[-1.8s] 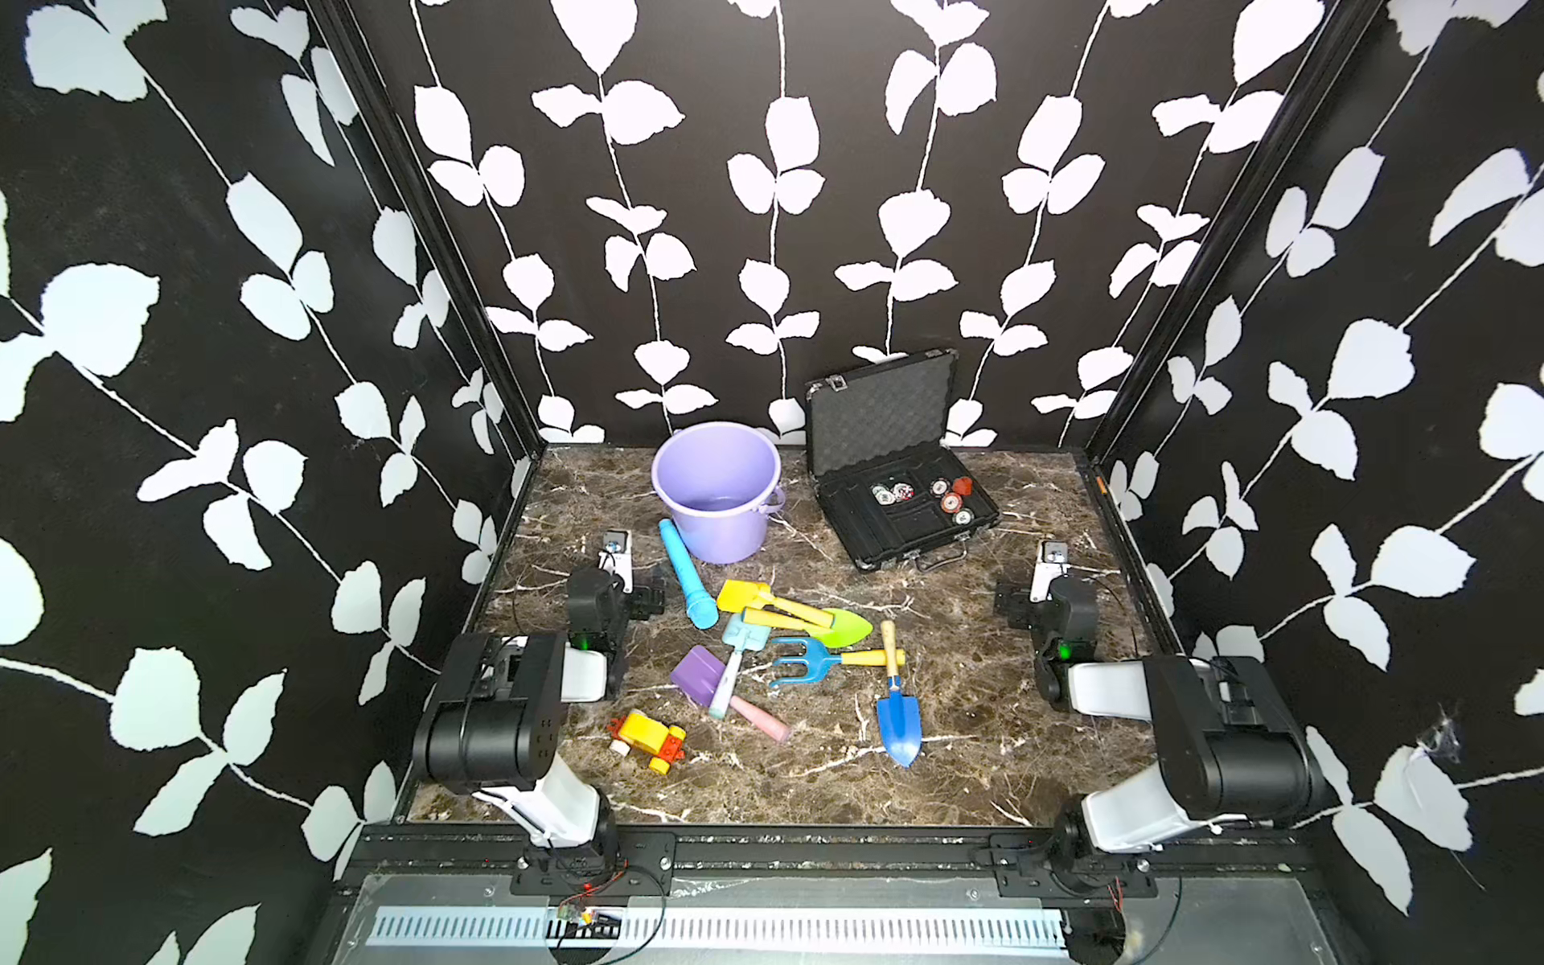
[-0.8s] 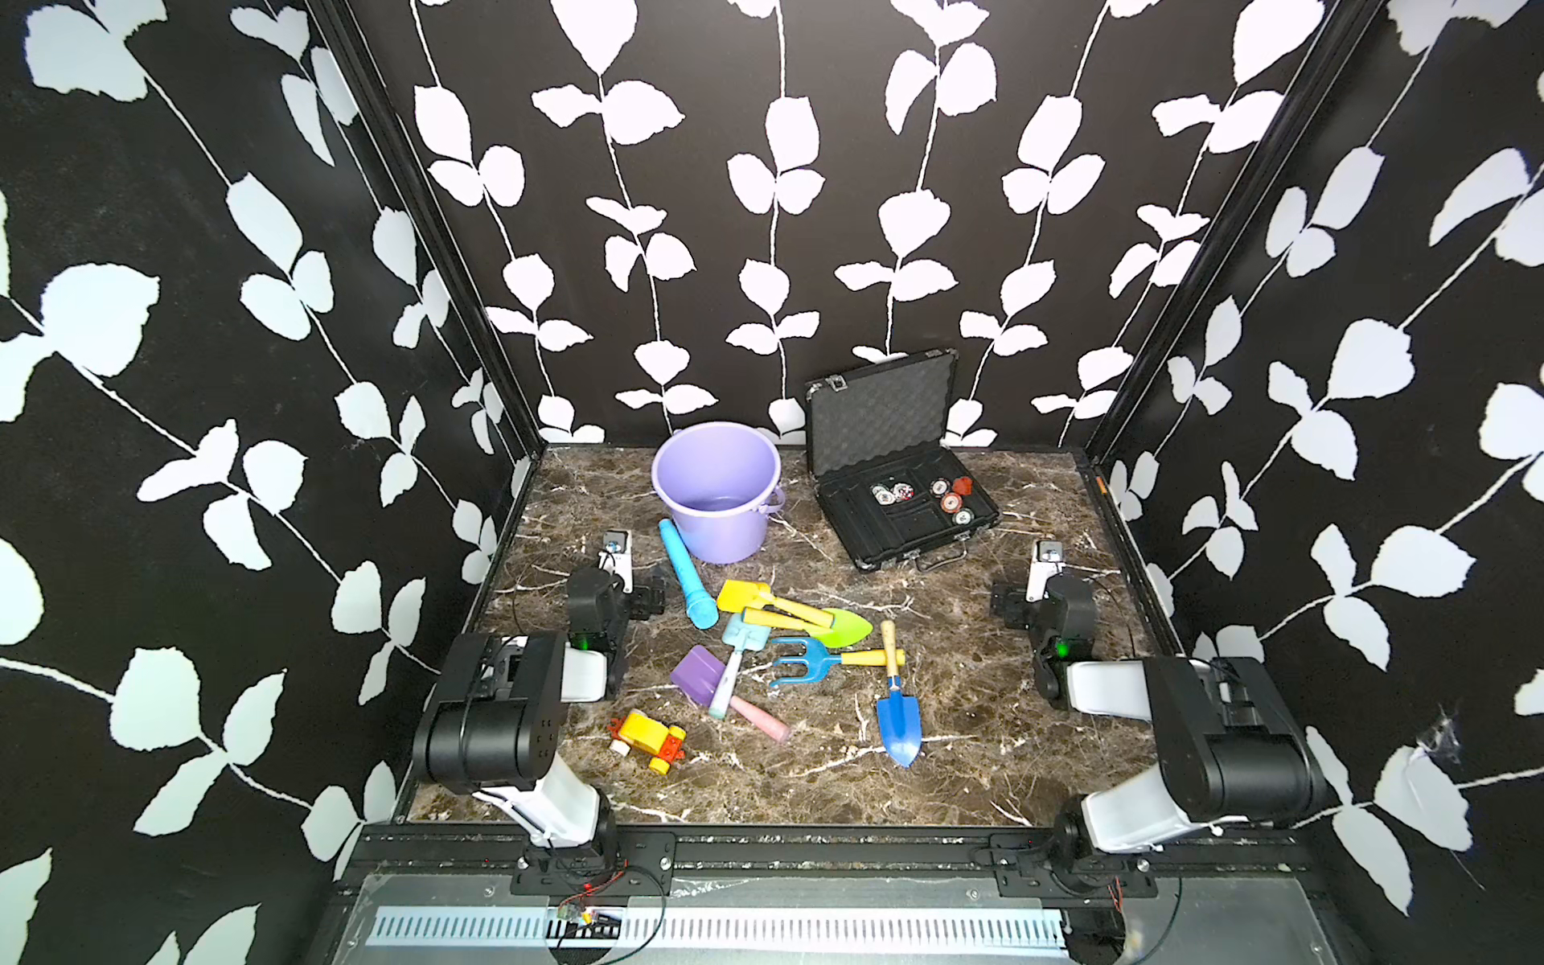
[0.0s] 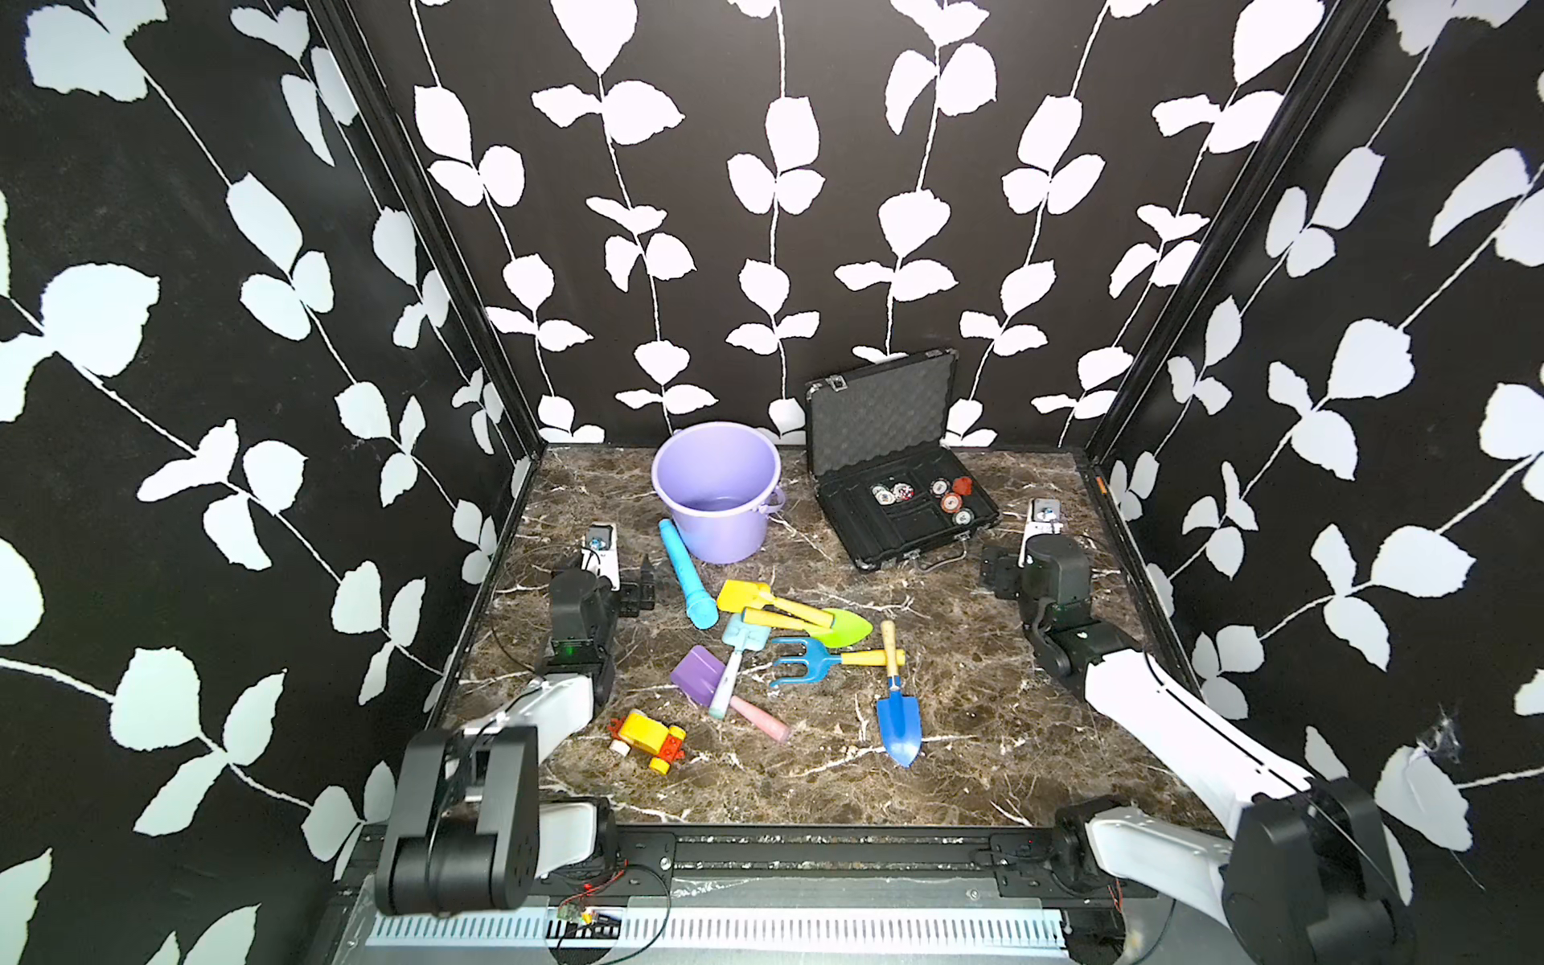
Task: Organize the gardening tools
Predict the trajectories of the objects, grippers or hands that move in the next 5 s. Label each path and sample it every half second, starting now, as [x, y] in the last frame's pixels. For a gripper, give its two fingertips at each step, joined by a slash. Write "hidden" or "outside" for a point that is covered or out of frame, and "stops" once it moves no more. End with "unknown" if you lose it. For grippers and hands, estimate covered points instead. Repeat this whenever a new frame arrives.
blue trowel with wooden handle: [895, 704] [895, 704] [895, 704] [895, 704] [895, 704] [885, 697] [837, 692] [807, 685] [799, 676] [786, 660] [777, 633]
robot's left gripper: [584, 555]/[646, 558] [596, 570]/[658, 565] [653, 590]/[711, 593] [652, 601]/[709, 603] [655, 607]/[711, 609] [659, 611]/[712, 610] [688, 624]/[735, 617] [729, 624]/[767, 623] [756, 621]/[769, 621] [753, 616]/[760, 616] [725, 593]/[732, 592]
robot's right gripper: [994, 544]/[1060, 549] [963, 594]/[1027, 598] [890, 636]/[944, 624] [870, 660]/[909, 652] [879, 671]/[903, 668] [872, 662]/[882, 659] [808, 671]/[816, 664] [775, 678]/[781, 668] [770, 669]/[777, 660] [762, 666]/[782, 642] [809, 645]/[844, 630]

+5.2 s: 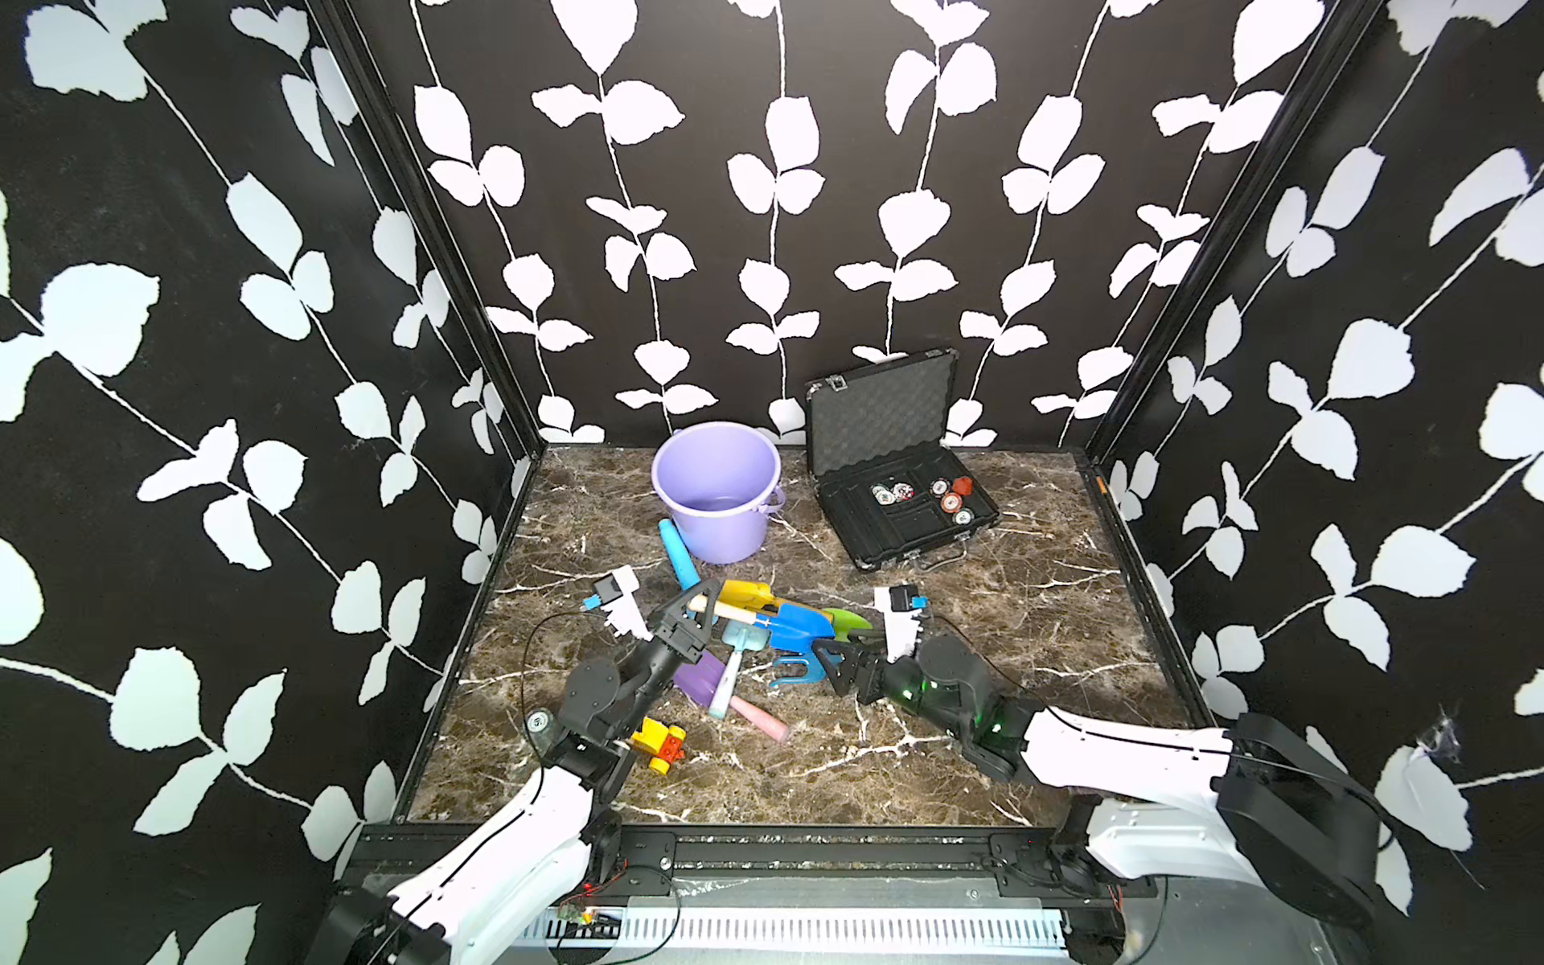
blue trowel with wooden handle: [774, 622] [767, 610] [765, 615] [777, 561] [789, 507] hidden hidden [729, 500] stops
robot's left gripper: [709, 582]/[714, 581] [688, 578]/[692, 577] [685, 582]/[689, 580] [676, 590]/[695, 579] [656, 606]/[684, 593] [646, 622]/[682, 605] [650, 621]/[693, 605] [651, 624]/[695, 608] [650, 627]/[695, 611] [643, 628]/[690, 611] [631, 634]/[685, 616]
robot's right gripper: [814, 644]/[847, 635] [786, 628]/[806, 622] [765, 611]/[775, 606] [773, 597]/[774, 597] [808, 513]/[810, 513] [755, 449]/[757, 447] [720, 436]/[722, 435] [742, 459]/[744, 458] [728, 481]/[743, 472] [733, 488]/[757, 474] [801, 577]/[835, 557]

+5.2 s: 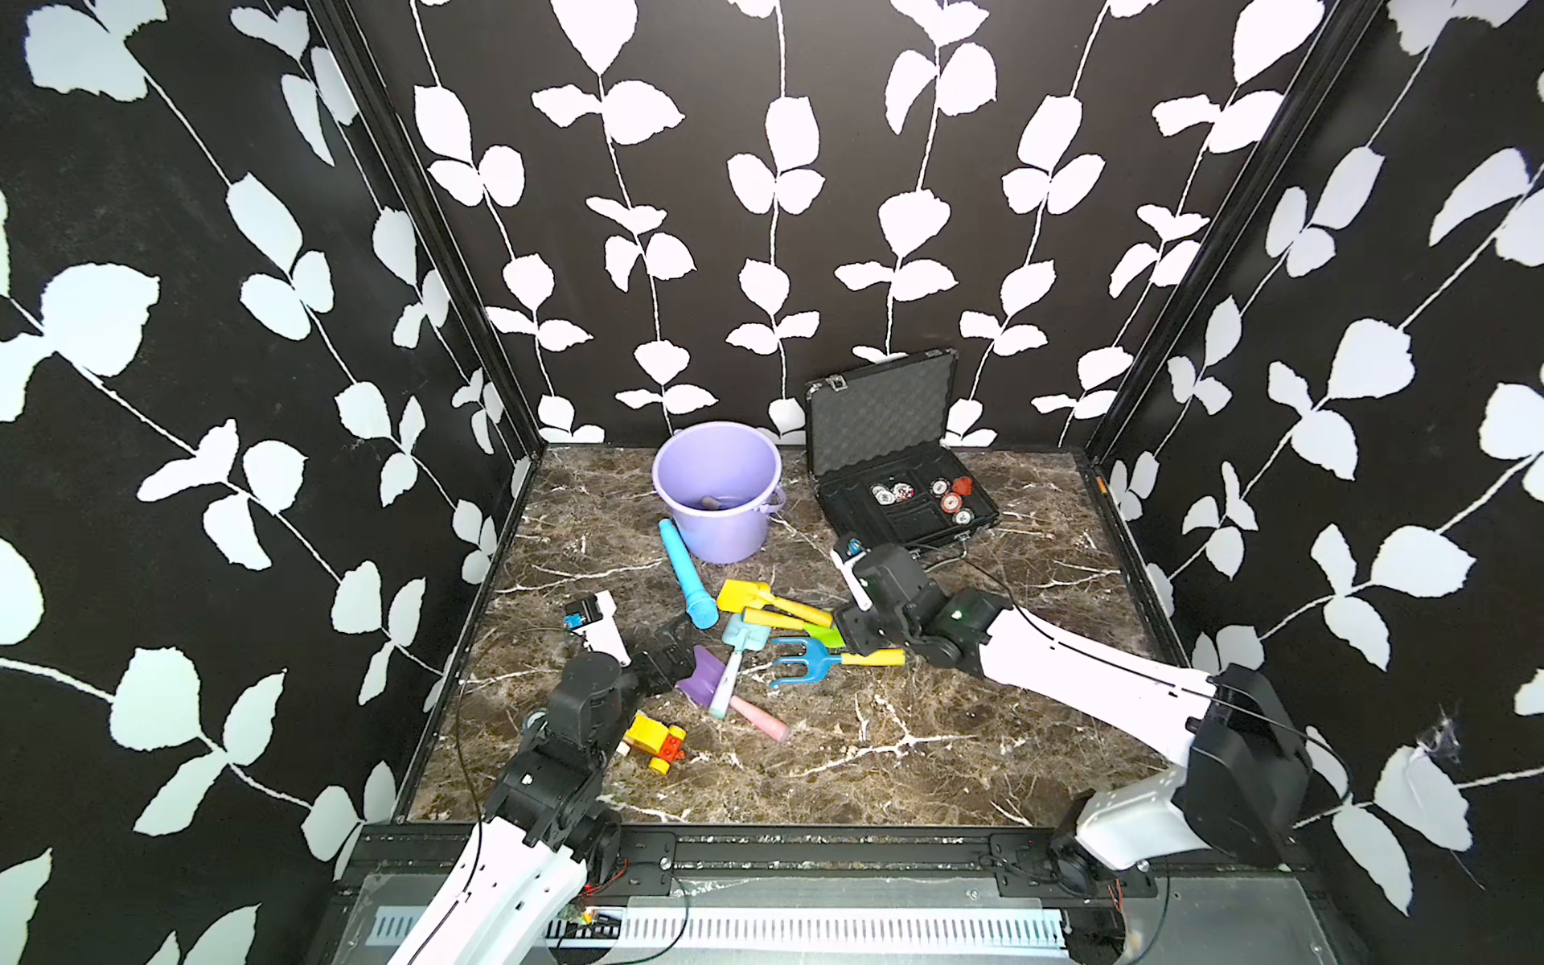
blue hand rake with yellow handle: [830, 661] [830, 661] [828, 678] [829, 692] [830, 697] [832, 709] [834, 723] [835, 726] [841, 721] [868, 698] [861, 666]
robot's left gripper: [634, 635]/[688, 617] [655, 640]/[708, 624] [664, 639]/[717, 625] [665, 639]/[718, 625] [668, 637]/[720, 624] [671, 637]/[723, 624] [677, 634]/[729, 621] [679, 633]/[730, 620] stops
robot's right gripper: [835, 617]/[872, 596] [865, 642]/[903, 628] [849, 657]/[879, 646] [837, 679]/[870, 659] [852, 660]/[887, 643] [886, 670]/[914, 660] [894, 715]/[928, 697] [877, 738]/[914, 708] [870, 735]/[894, 713] [887, 725]/[897, 717] [883, 710]/[894, 703]

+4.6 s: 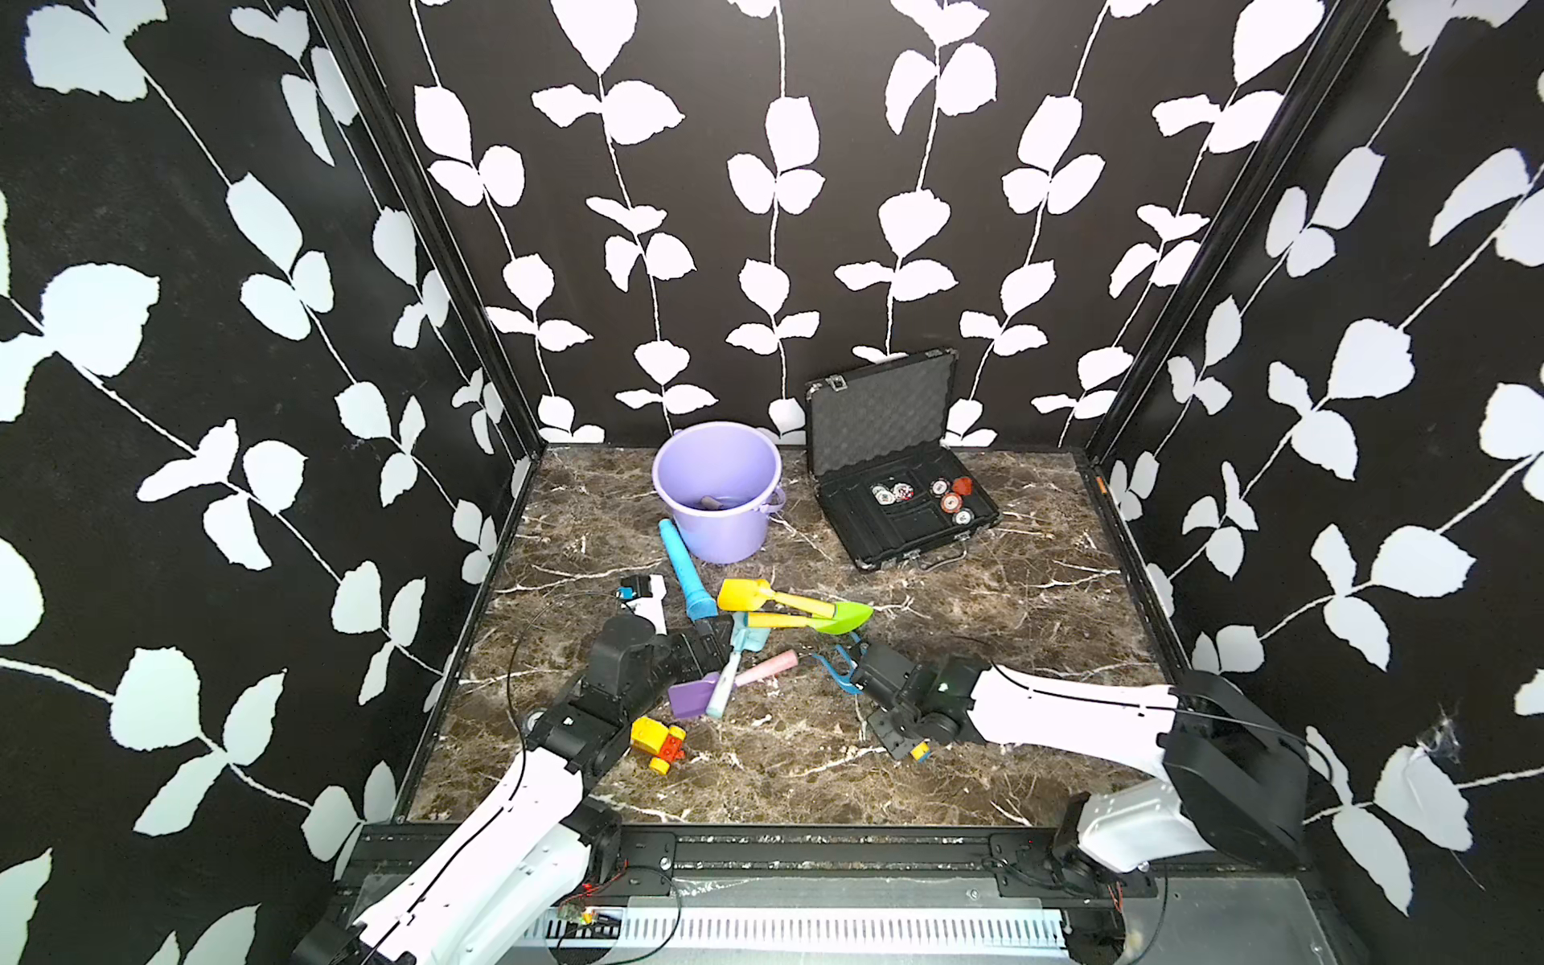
blue hand rake with yellow handle: [868, 697] [859, 659] [832, 642] [818, 634] [818, 629] [801, 584] [774, 511] [748, 463] [724, 449] [725, 467] [731, 481]
robot's left gripper: [680, 633]/[730, 619] [695, 626]/[742, 615] [763, 622]/[802, 623] [797, 615]/[817, 618] [814, 611]/[816, 612] [810, 595]/[812, 596] [778, 524]/[781, 525] [732, 429]/[736, 430] [714, 419]/[717, 420] [722, 448]/[725, 448] [729, 462]/[732, 463]
robot's right gripper: [888, 723]/[898, 715] [877, 704]/[887, 697] [840, 682]/[850, 674] [827, 678]/[836, 671] [826, 676]/[835, 669] [818, 673]/[857, 645] [838, 668]/[890, 638] [846, 665]/[900, 638] [850, 666]/[905, 639] [858, 662]/[914, 640] [860, 653]/[920, 635]

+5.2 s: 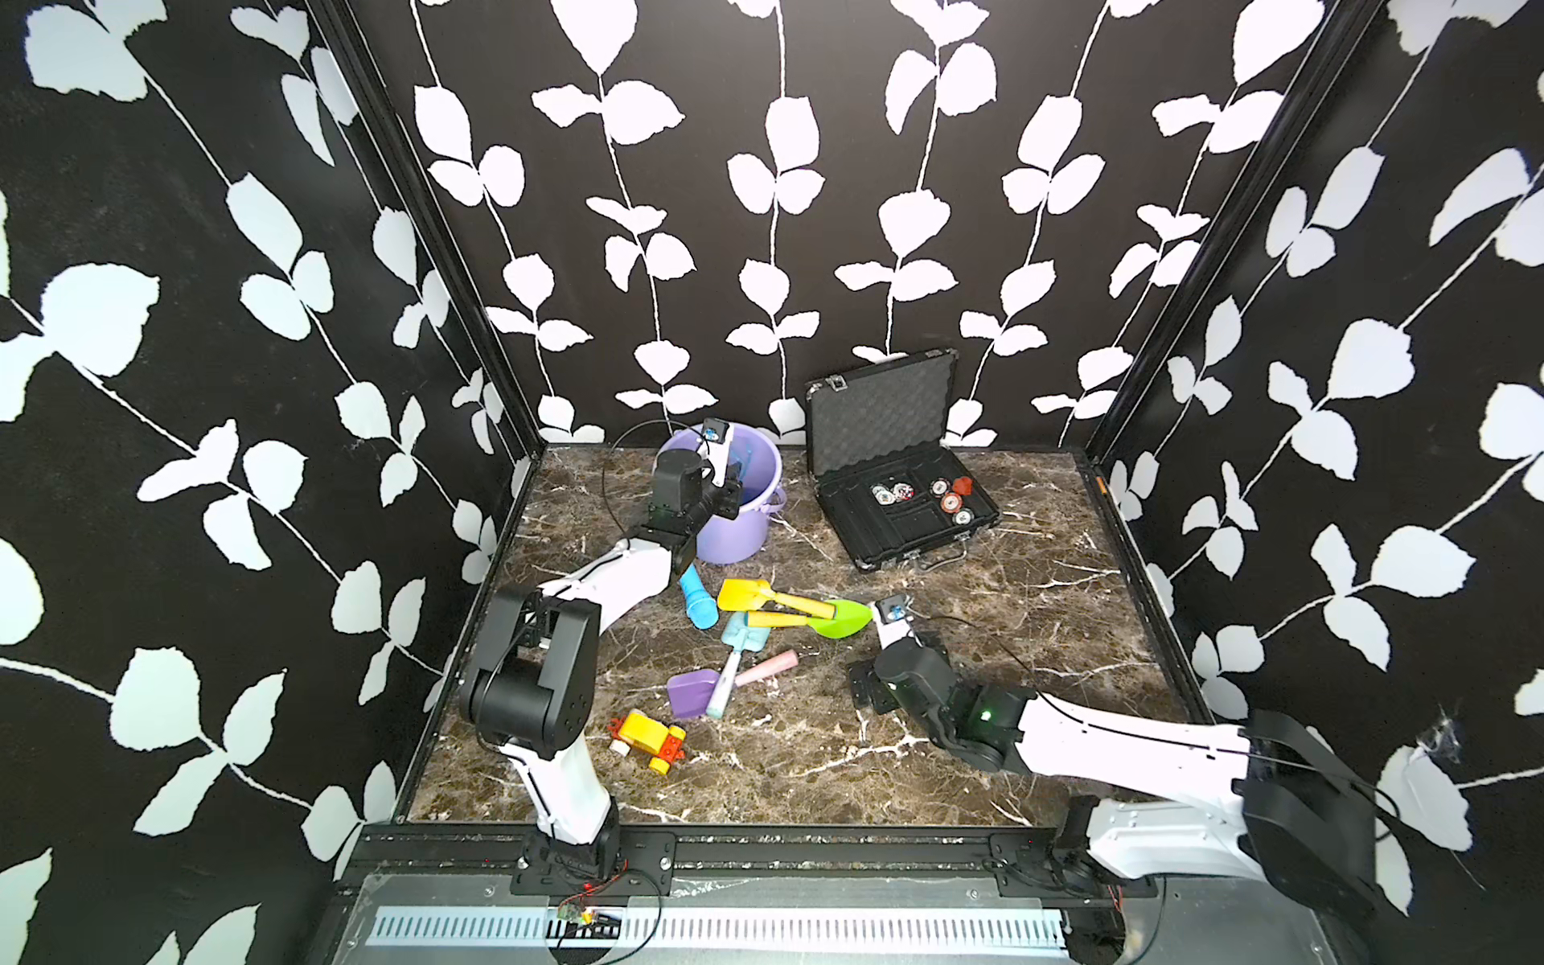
light blue shovel with white handle: [736, 659] [736, 659] [736, 659] [736, 659] [736, 659] [736, 659] [736, 659] [736, 655] [730, 642] [740, 624] [754, 605]
turquoise toy microphone: [688, 574] [688, 574] [688, 574] [688, 574] [688, 574] [688, 574] [688, 574] [688, 574] [680, 576] [664, 581] [647, 586]
robot's left gripper: [724, 461]/[741, 466] [695, 444]/[750, 459] [655, 482]/[718, 482] [652, 584]/[708, 575] [681, 655]/[722, 654] [687, 689]/[718, 691] [700, 689]/[733, 695] [711, 691]/[727, 694] [706, 680]/[721, 684] [703, 667]/[719, 671] [724, 657]/[739, 663]
robot's right gripper: [848, 659]/[906, 638] [814, 674]/[861, 646] [813, 665]/[863, 641] [824, 646]/[874, 631] [822, 646]/[872, 632] [825, 647]/[876, 636] [825, 647]/[877, 636] [828, 647]/[880, 637] [829, 643]/[880, 633] [820, 646]/[872, 634] [789, 624]/[834, 610]

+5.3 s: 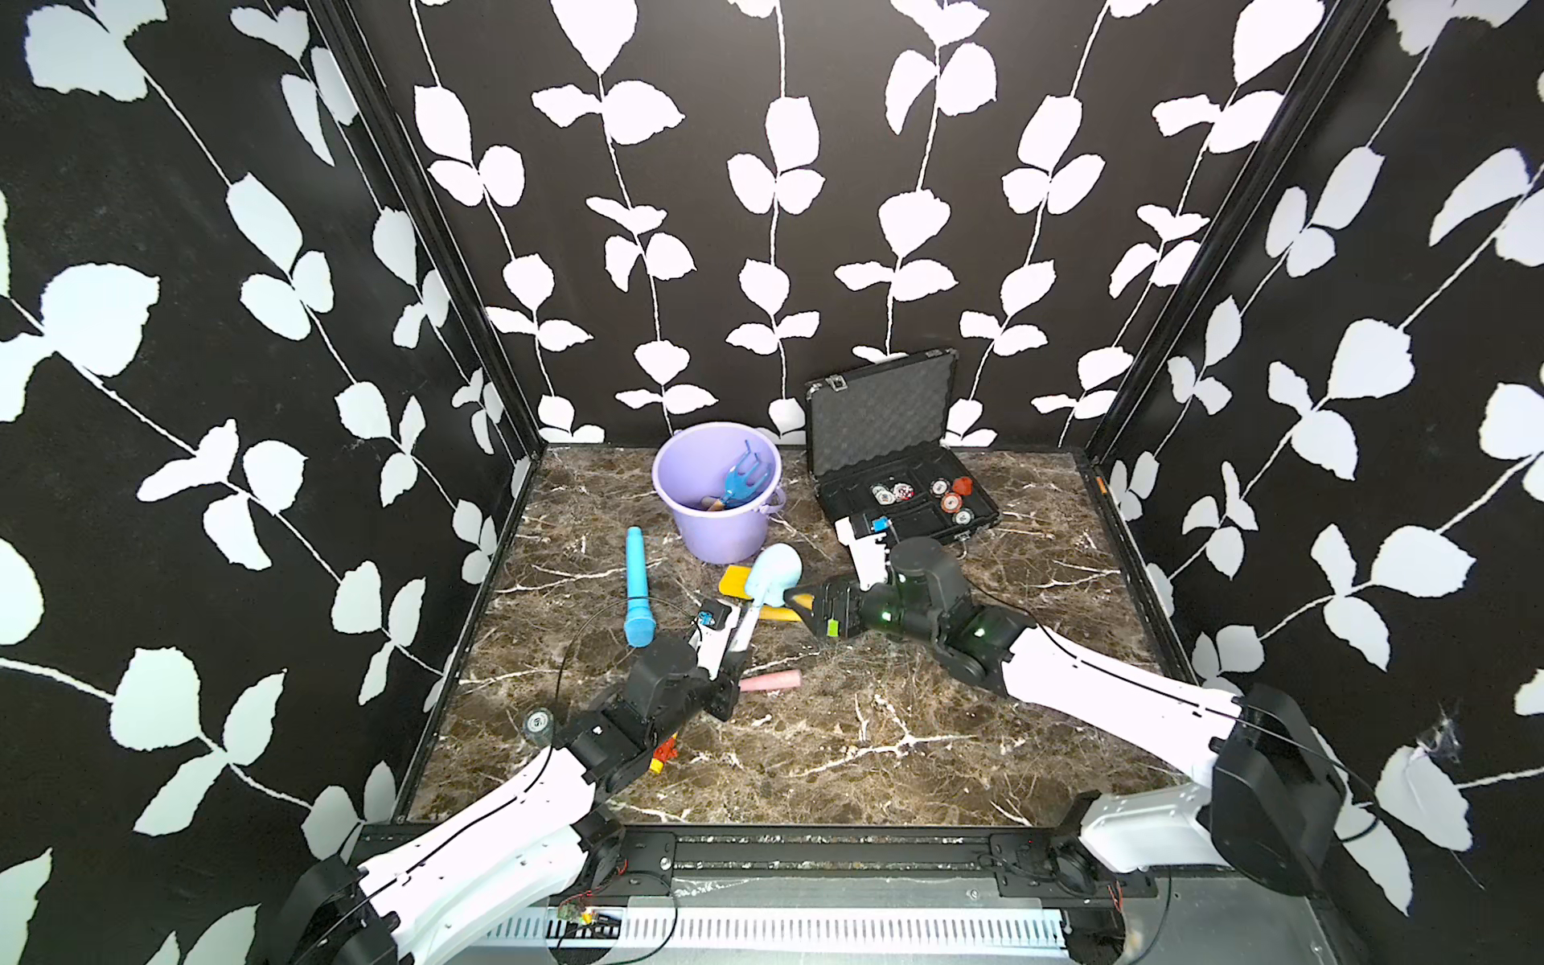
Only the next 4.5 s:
light blue shovel with white handle: [762, 593] [771, 586] [778, 578] [779, 536] [765, 458] [733, 413] [716, 440] [712, 475] [709, 487] [702, 487]
turquoise toy microphone: [637, 589] [658, 584] [671, 581] [666, 582] [654, 585] [646, 586] [657, 584] stops
robot's left gripper: [735, 646]/[749, 654] [748, 636]/[761, 646] [749, 634]/[762, 643] [720, 615]/[774, 645] [697, 617]/[756, 637] [692, 622]/[751, 639] [676, 627]/[736, 639] [657, 633]/[719, 641] stops
robot's right gripper: [785, 595]/[825, 584] [777, 562]/[806, 558] [763, 562]/[766, 562] [769, 523]/[773, 522] [756, 439]/[760, 437] [711, 388]/[715, 386] [694, 419]/[698, 417] [697, 459]/[701, 457] [698, 469]/[714, 460] [708, 474]/[734, 459]

